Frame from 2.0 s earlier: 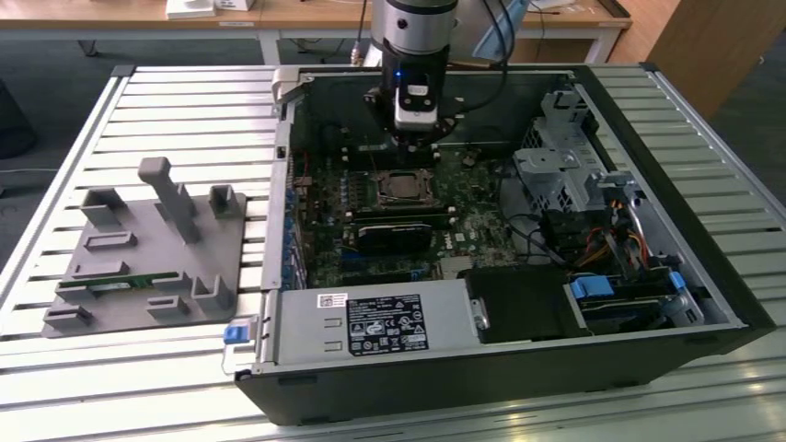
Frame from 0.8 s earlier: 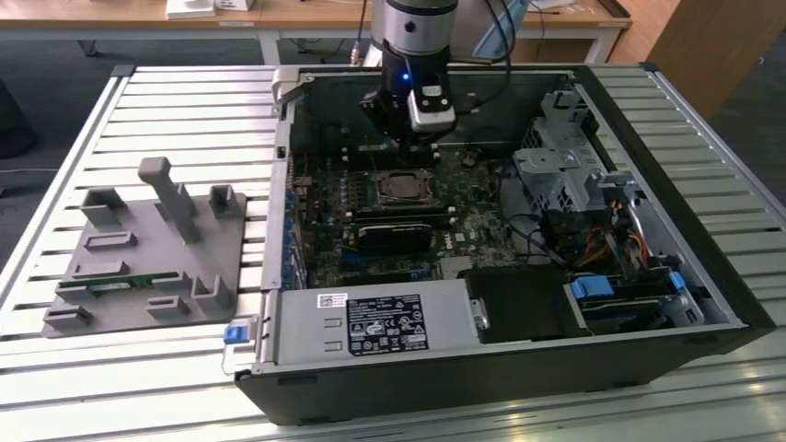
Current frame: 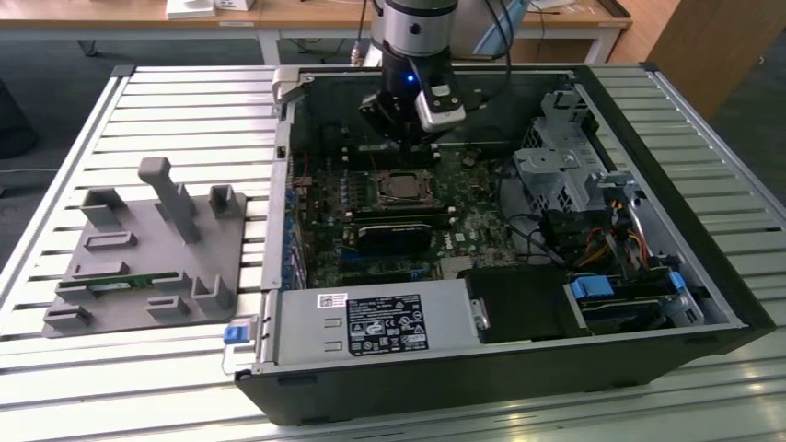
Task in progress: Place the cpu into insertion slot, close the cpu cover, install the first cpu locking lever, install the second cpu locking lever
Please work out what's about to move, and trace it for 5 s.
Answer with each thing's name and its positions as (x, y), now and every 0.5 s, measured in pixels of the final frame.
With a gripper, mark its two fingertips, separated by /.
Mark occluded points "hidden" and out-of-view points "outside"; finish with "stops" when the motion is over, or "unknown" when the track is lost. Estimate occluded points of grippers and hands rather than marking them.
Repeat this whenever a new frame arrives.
gripper: (403, 169)/(403, 169) (403, 169)/(403, 169) (403, 168)/(402, 168) (403, 168)/(402, 168) (403, 169)/(402, 169) (401, 169)/(401, 169) (395, 169)/(395, 169) (391, 170)/(391, 170) (387, 171)/(387, 171) (379, 172)/(378, 172) (373, 172)/(372, 172)

